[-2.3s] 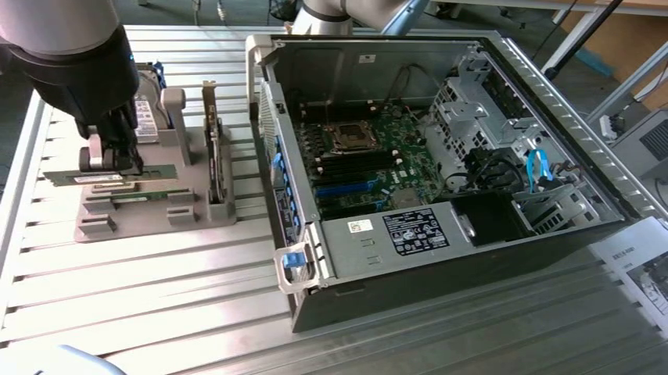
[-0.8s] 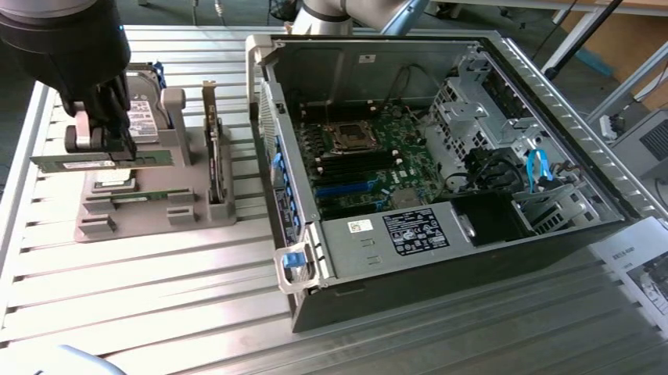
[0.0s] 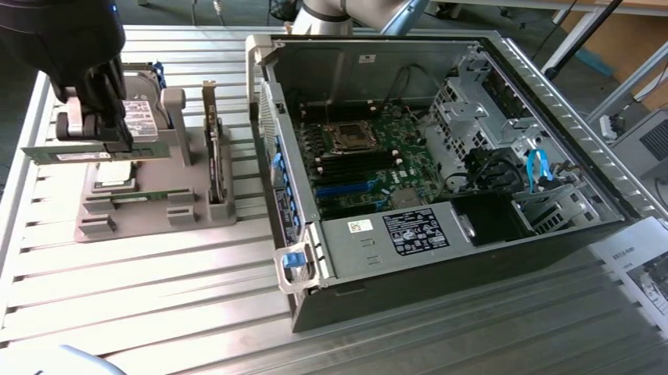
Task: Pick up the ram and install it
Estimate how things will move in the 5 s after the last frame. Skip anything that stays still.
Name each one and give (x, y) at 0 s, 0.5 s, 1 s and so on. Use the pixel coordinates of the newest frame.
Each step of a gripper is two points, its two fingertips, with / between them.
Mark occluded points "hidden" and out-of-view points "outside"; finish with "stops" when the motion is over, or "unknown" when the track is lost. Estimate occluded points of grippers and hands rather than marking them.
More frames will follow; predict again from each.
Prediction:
green RAM stick: (97, 153) (95, 149) (92, 144) (90, 140) (87, 136) (84, 132) (82, 129) (80, 126) (85, 125) (90, 125) (95, 124)
gripper: (121, 145)/(121, 146) (119, 141)/(119, 142) (118, 137)/(118, 139) (116, 133)/(115, 134) (113, 128)/(113, 129) (112, 124)/(112, 125) (110, 120)/(110, 121) (109, 116)/(108, 118) (109, 116)/(108, 118) (112, 116)/(112, 117) (121, 116)/(121, 117)

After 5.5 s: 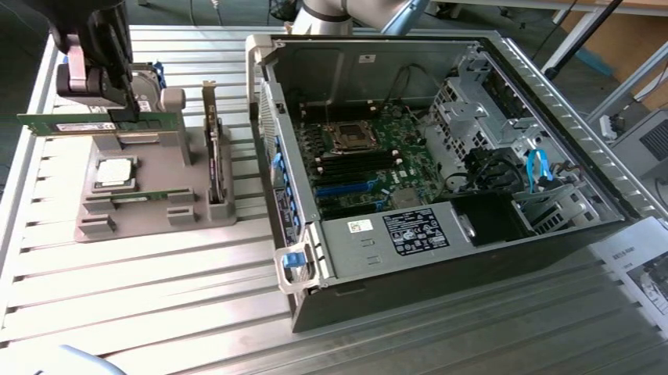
green RAM stick: (100, 124) (110, 123) (120, 123) (129, 122) (142, 121) (155, 121) (166, 120) (179, 120) (189, 119) (201, 118) (213, 118)
gripper: (130, 115)/(130, 116) (142, 114)/(142, 116) (152, 114)/(152, 115) (162, 113)/(162, 115) (172, 113)/(172, 114) (183, 112)/(182, 113) (193, 111)/(193, 113) (204, 111)/(204, 112) (216, 110)/(216, 111) (227, 109)/(227, 111) (240, 109)/(240, 110)

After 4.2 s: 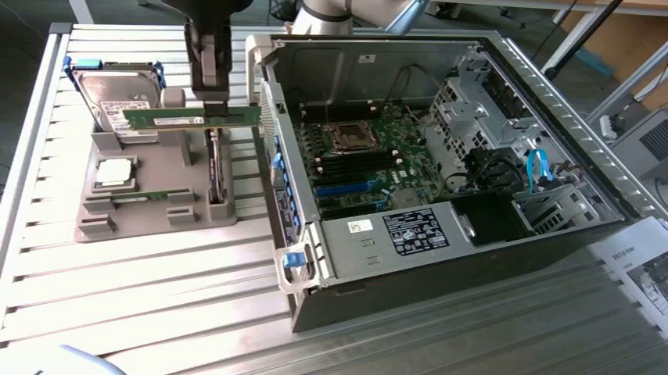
green RAM stick: (193, 119) (205, 118) (218, 117) (232, 116) (245, 115) (257, 114) (268, 114) (282, 113) (293, 112) (305, 112) (316, 111)
gripper: (221, 110)/(221, 111) (232, 109)/(232, 110) (245, 108)/(246, 110) (258, 108)/(258, 109) (271, 107)/(271, 108) (283, 106)/(283, 107) (294, 105)/(294, 107) (305, 105)/(305, 106) (318, 104)/(318, 105) (328, 103)/(329, 104) (339, 103)/(339, 104)

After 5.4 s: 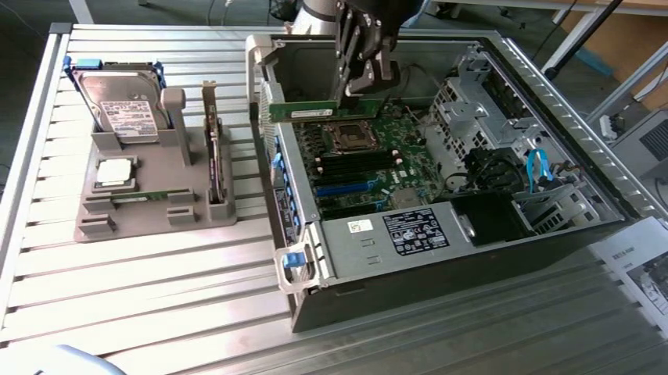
green RAM stick: (325, 110) (334, 110) (344, 110) (355, 109) (364, 109) (373, 109) (381, 108) (385, 105) (388, 98) stops
gripper: (346, 102)/(347, 103) (355, 102)/(355, 103) (366, 101)/(366, 102) (376, 100)/(377, 101) (386, 100)/(387, 101) (395, 99)/(396, 100) (402, 99)/(402, 100) (412, 98)/(413, 99) (406, 88)/(407, 89) stops

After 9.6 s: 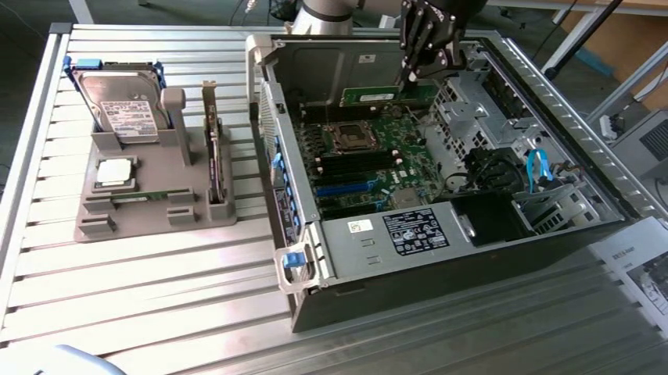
green RAM stick: (388, 96) (388, 97) (388, 99) (387, 100) (386, 103) (385, 105) (384, 108) (383, 110) (383, 112) (381, 115) (380, 118)
gripper: (404, 87)/(405, 88) (404, 88)/(405, 89) (403, 90)/(404, 91) (403, 92)/(403, 93) (401, 95)/(402, 96) (400, 98)/(401, 99) (399, 101)/(399, 102) (398, 104)/(398, 105) (397, 107)/(397, 108) (396, 109)/(396, 110) (394, 112)/(395, 113)

